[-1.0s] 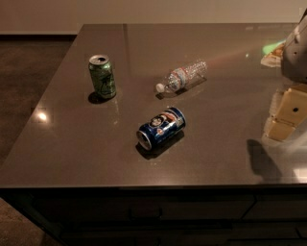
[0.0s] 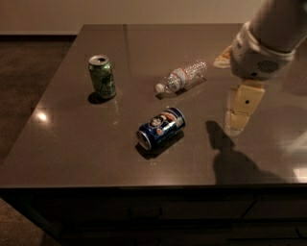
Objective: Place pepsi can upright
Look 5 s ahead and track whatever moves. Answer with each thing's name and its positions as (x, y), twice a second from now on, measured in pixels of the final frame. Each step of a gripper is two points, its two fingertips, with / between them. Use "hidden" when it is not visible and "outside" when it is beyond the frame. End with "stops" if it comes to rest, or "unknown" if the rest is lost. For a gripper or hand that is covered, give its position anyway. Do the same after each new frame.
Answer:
blue pepsi can: (161, 128) (161, 128) (161, 128) (161, 128) (160, 127) (160, 126) (167, 116) (173, 104) (174, 96) (169, 96) (167, 94)
robot gripper: (232, 133)/(214, 64) (211, 138)/(185, 72) (195, 148)/(157, 88) (184, 158)/(138, 99) (169, 153)/(136, 112) (158, 145)/(140, 121) (162, 132)/(146, 108) (165, 115)/(152, 94) (162, 102)/(150, 90) (158, 97)/(153, 81) (157, 93)/(158, 75)

